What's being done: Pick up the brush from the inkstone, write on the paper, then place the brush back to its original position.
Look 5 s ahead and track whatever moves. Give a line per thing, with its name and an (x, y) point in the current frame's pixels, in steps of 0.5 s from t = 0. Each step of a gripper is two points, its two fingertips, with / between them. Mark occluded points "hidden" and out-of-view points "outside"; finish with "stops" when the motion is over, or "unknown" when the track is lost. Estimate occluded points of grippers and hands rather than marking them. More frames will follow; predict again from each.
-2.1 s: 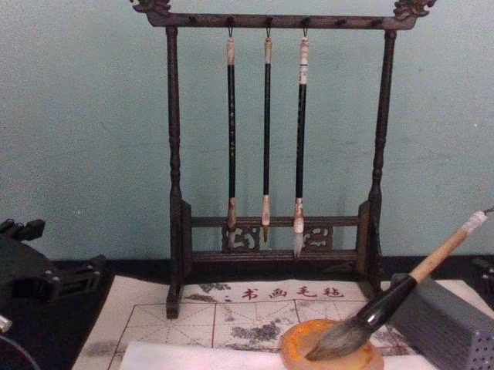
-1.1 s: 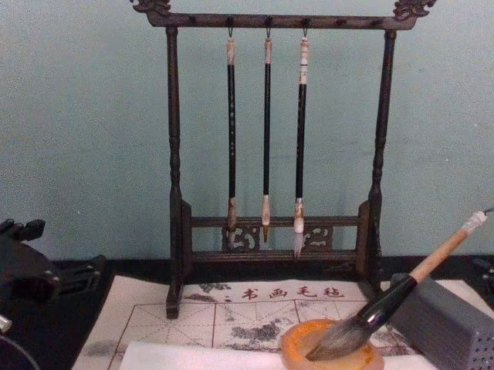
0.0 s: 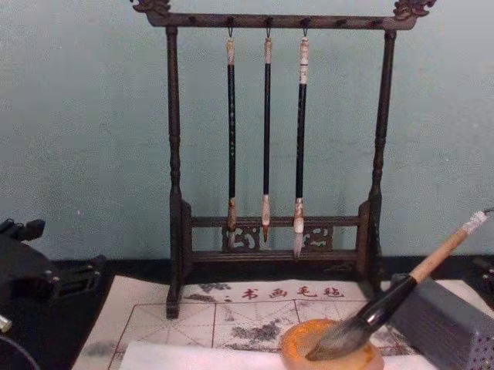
right gripper: (475, 264)/(492, 270) (475, 264)/(492, 270) (475, 264)/(492, 270) (472, 255)/(492, 265) (465, 233)/(492, 257) (454, 220)/(488, 256) (436, 220)/(473, 260) (421, 221)/(460, 264) (418, 222)/(455, 264) (419, 225)/(452, 263) (421, 229)/(449, 261)

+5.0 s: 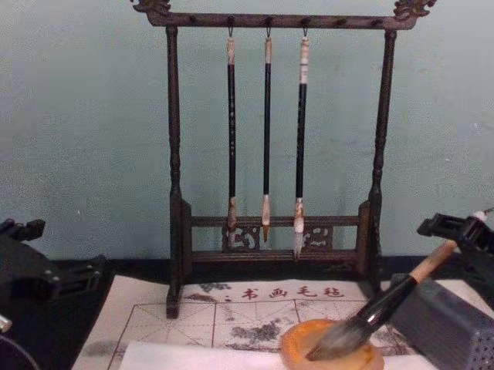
large calligraphy brush with wooden handle: (397, 291) (398, 289) (398, 290) (396, 273) (393, 244) (388, 222) (382, 234) (392, 261) (399, 281) (403, 296) (406, 311)
right gripper: (421, 229)/(449, 261) (432, 238)/(441, 247) (432, 238)/(441, 247) (426, 216)/(435, 225) (415, 180)/(424, 187) (401, 152)/(410, 157) (388, 162)/(396, 163) (390, 196)/(397, 190) (394, 220)/(398, 211) (400, 238)/(400, 226) (403, 256)/(401, 241)

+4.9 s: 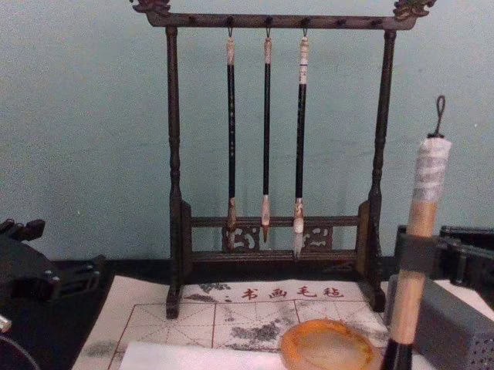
large calligraphy brush with wooden handle: (407, 308) (404, 322) (401, 325) (408, 327) (416, 329) (429, 331) (447, 333) (469, 334) (484, 335) (492, 333) (492, 331)
right gripper: (404, 253)/(402, 239) (398, 267)/(398, 251) (396, 270)/(395, 254) (403, 272)/(403, 256) (409, 274)/(410, 258) (424, 275)/(425, 259) (444, 276)/(444, 260) (468, 277)/(467, 261) (486, 277)/(483, 261) (492, 277)/(489, 260) outside

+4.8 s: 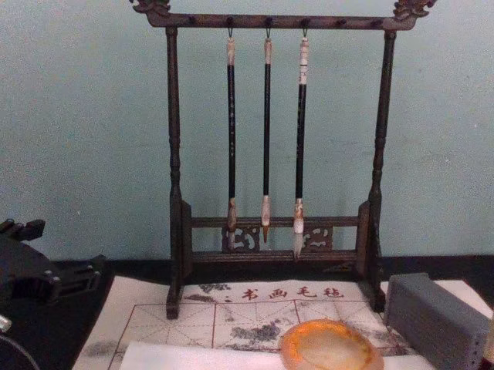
large calligraphy brush with wooden handle: (492, 331) hidden hidden (420, 219) (406, 222) (400, 240) (397, 250) (399, 258) (399, 268) (396, 277) (396, 281)
right gripper: outside outside outside (442, 142)/(451, 147) (430, 157)/(439, 164) (429, 183)/(438, 191) (428, 196)/(438, 205) (433, 207)/(442, 216) (434, 218)/(444, 227) (432, 228)/(441, 238) (432, 233)/(441, 242)

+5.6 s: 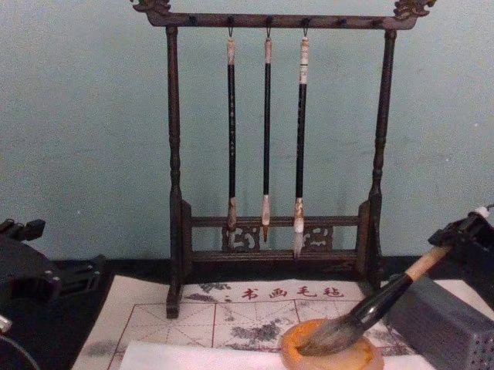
right gripper: (432, 239)/(441, 247) (432, 240)/(441, 249) (432, 240)/(441, 249) (426, 232)/(448, 261) (420, 224)/(456, 272) (418, 220)/(458, 274) (426, 225)/(465, 277) (454, 232)/(486, 273) (447, 247)/(491, 270) (420, 286)/(473, 283) (415, 295)/(469, 282)

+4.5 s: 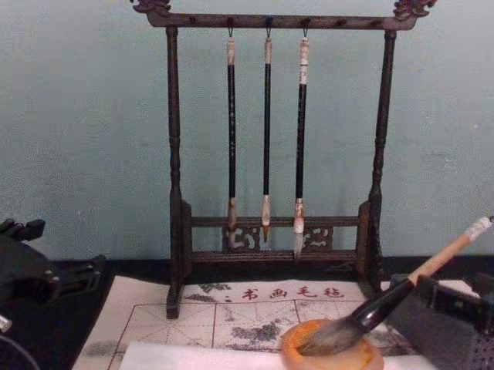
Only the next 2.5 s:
right gripper: (420, 286)/(473, 283) (415, 295)/(469, 282) stops

